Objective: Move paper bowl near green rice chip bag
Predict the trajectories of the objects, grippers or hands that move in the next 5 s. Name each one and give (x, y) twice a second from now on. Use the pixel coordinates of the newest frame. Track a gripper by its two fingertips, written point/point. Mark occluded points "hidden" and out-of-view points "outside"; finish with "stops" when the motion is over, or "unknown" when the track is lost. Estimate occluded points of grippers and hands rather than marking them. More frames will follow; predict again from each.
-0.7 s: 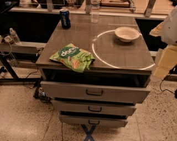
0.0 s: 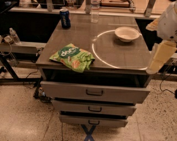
white paper bowl: (127, 34) (127, 34) (127, 34) (127, 34) (127, 34) (127, 34) (127, 34) (125, 27) (117, 27) (106, 32) (96, 39)
robot gripper: (146, 28)/(149, 73) (141, 22)/(140, 62) (135, 17)/(131, 51) (130, 16)/(124, 44) (126, 25)/(122, 44) (123, 34)/(120, 44) (123, 37)/(120, 43) (125, 30)/(123, 35) (119, 30)/(117, 36) (108, 35)/(107, 41) (98, 42)/(98, 48)

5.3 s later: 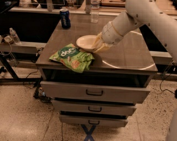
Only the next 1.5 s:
white paper bowl: (90, 44) (90, 45) (91, 46) (92, 47)
robot gripper: (93, 47)/(93, 52) (93, 39)/(98, 55) (93, 32)/(103, 58) (94, 27)/(106, 60)

